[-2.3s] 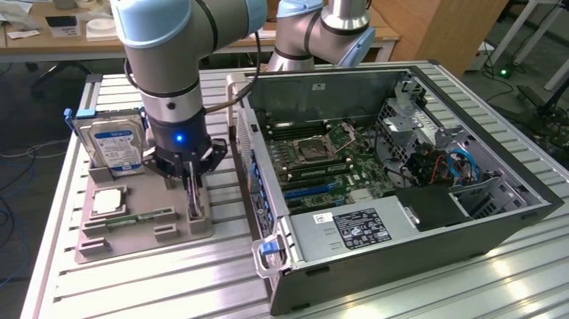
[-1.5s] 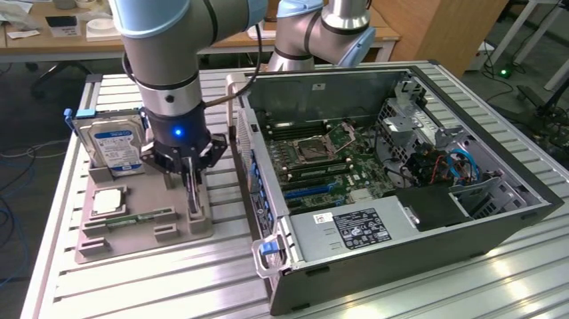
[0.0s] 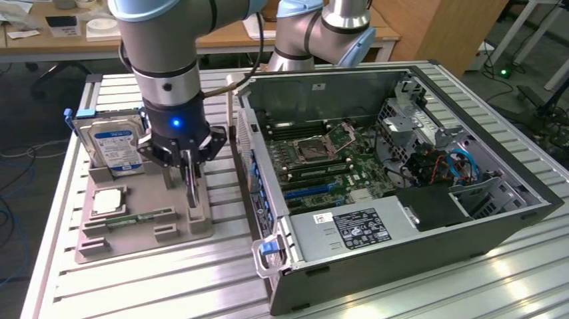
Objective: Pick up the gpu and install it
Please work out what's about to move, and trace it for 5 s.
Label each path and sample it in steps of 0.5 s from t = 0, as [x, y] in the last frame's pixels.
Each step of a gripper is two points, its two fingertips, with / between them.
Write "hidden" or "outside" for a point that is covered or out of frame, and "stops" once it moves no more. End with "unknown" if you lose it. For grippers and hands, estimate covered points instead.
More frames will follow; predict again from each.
graphics card: [190, 177] [190, 175] [189, 172] [188, 170] [188, 168] [188, 166] [187, 164] [187, 162] [187, 160] [186, 157] [186, 155]
gripper: [197, 175]/[186, 177] [196, 173]/[185, 175] [196, 171]/[185, 172] [196, 169]/[184, 170] [195, 167]/[184, 169] [195, 165]/[184, 167] [195, 163]/[183, 164] [194, 161]/[183, 163] [194, 159]/[182, 160] stops

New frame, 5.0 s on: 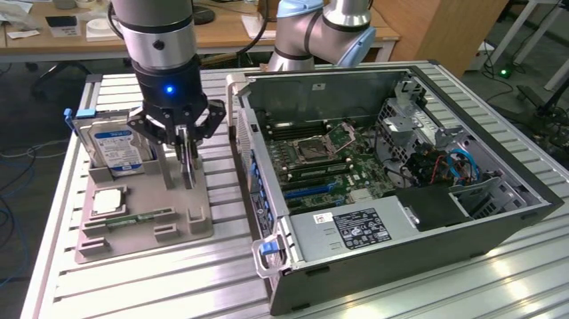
graphics card: [186, 155] [185, 153] [185, 151] [184, 148] [184, 146] [184, 143] [183, 140] [183, 137] [182, 134] [182, 131] [181, 128]
gripper: [193, 155]/[182, 157] [193, 153]/[181, 155] [193, 151]/[181, 153] [193, 149]/[180, 150] [192, 147]/[180, 148] [192, 144]/[179, 145] [191, 141]/[179, 143] [191, 138]/[178, 140] [190, 136]/[178, 137] [190, 133]/[177, 134] [189, 130]/[177, 131]

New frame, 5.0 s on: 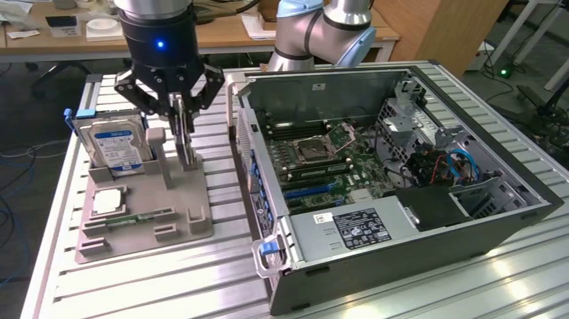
graphics card: [181, 128] [181, 124] [180, 121] [180, 117] [179, 114] [179, 110] [178, 105] [177, 102] [176, 99] [175, 96] [175, 93]
gripper: [189, 130]/[177, 131] [189, 127]/[176, 128] [188, 124]/[175, 125] [188, 121]/[175, 122] [187, 117]/[174, 119] [187, 114]/[173, 115] [186, 111]/[173, 112] [186, 107]/[172, 109] [185, 104]/[171, 105] stops

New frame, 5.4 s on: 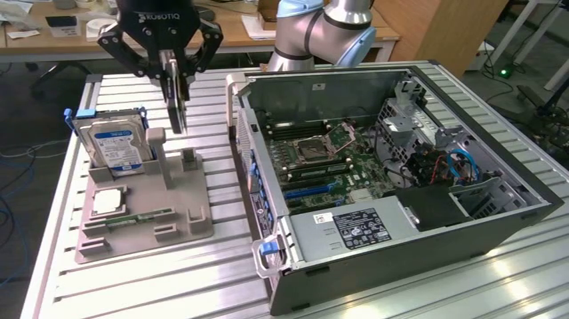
graphics card: [174, 91] [174, 89] [174, 88] [175, 88] [178, 88] [180, 87] [183, 87] [186, 87] [188, 87] [191, 86] [194, 86]
gripper: [184, 98]/[170, 99] [184, 94]/[169, 95] [184, 94]/[169, 95] [185, 94]/[171, 95] [187, 94]/[173, 95] [190, 94]/[176, 95] [192, 94]/[178, 95] [195, 94]/[181, 95] [197, 93]/[183, 94] stops

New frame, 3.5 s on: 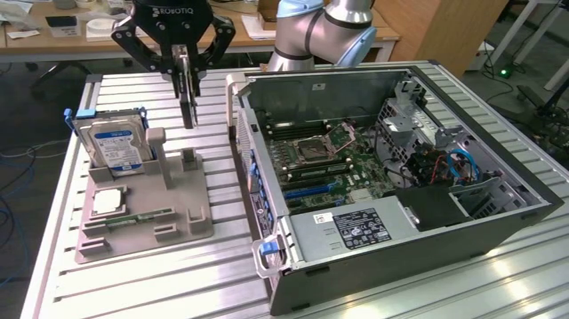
graphics card: [186, 87] [188, 87] [191, 86] [194, 86] [196, 86] [199, 86] [202, 85] [205, 85] [208, 85] [211, 85] [215, 84]
gripper: [195, 94]/[181, 95] [197, 93]/[183, 94] [200, 93]/[186, 94] [202, 93]/[188, 94] [204, 93]/[190, 94] [206, 93]/[192, 94] [209, 93]/[195, 94] [211, 92]/[197, 93] [214, 92]/[200, 93] [217, 92]/[204, 93] [220, 92]/[207, 93]

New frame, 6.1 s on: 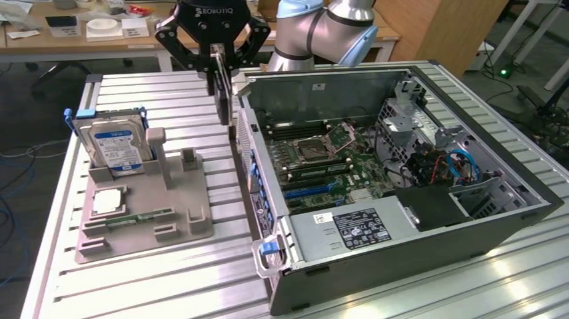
graphics card: [221, 84] [224, 84] [227, 84] [230, 84] [233, 83] [236, 83] [239, 83] [242, 83] [246, 82] [249, 82] [252, 82]
gripper: [226, 91]/[213, 92] [228, 91]/[215, 92] [231, 91]/[218, 92] [234, 90]/[221, 92] [237, 90]/[223, 91] [239, 90]/[226, 91] [241, 90]/[228, 91] [245, 90]/[232, 91] [248, 89]/[235, 91] [250, 89]/[237, 90] [253, 89]/[240, 90]

